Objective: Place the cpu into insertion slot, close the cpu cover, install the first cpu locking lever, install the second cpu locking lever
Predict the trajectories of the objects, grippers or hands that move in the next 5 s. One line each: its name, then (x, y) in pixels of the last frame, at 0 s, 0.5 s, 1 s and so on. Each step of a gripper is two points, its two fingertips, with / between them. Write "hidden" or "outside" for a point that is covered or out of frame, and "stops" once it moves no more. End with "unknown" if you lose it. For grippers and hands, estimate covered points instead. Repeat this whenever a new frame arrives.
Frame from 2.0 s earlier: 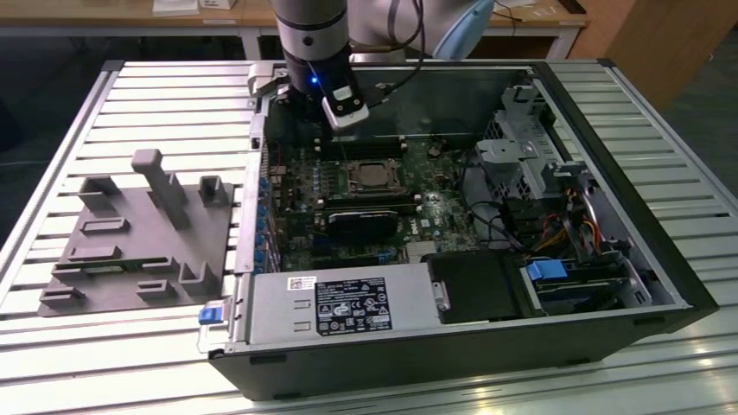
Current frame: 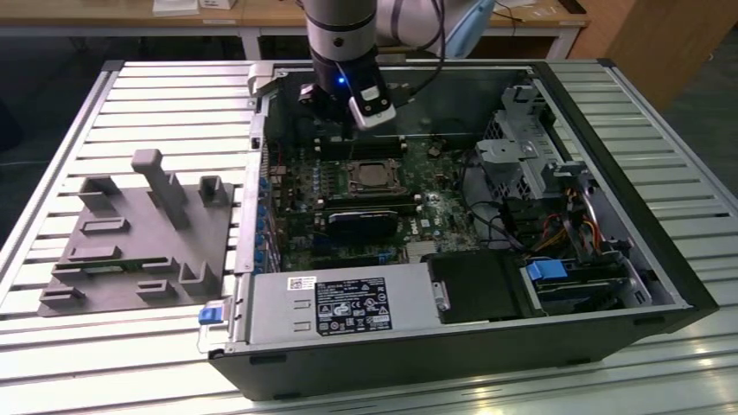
metal cpu locking lever: (353, 146) (359, 149) (365, 152) stops
gripper: (350, 140)/(350, 140) (356, 140)/(356, 140) (356, 140)/(356, 140) (359, 141)/(358, 141) (363, 141)/(363, 141) (368, 141)/(367, 141) (372, 141)/(372, 141) (374, 143)/(374, 143) stops

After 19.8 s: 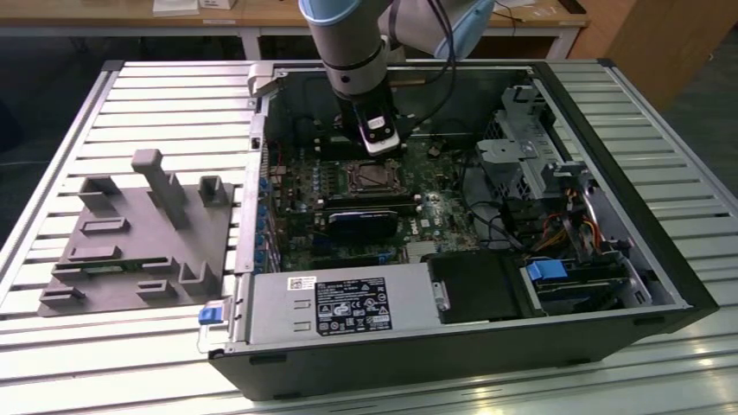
gripper: (382, 162)/(382, 162) (382, 161)/(382, 161) (382, 159)/(382, 159) (383, 156)/(382, 156) (383, 156)/(382, 156) (379, 158)/(379, 158) (375, 161)/(374, 161) (372, 165)/(371, 165) (371, 170)/(371, 170) (371, 175)/(371, 175) (372, 179)/(371, 179)

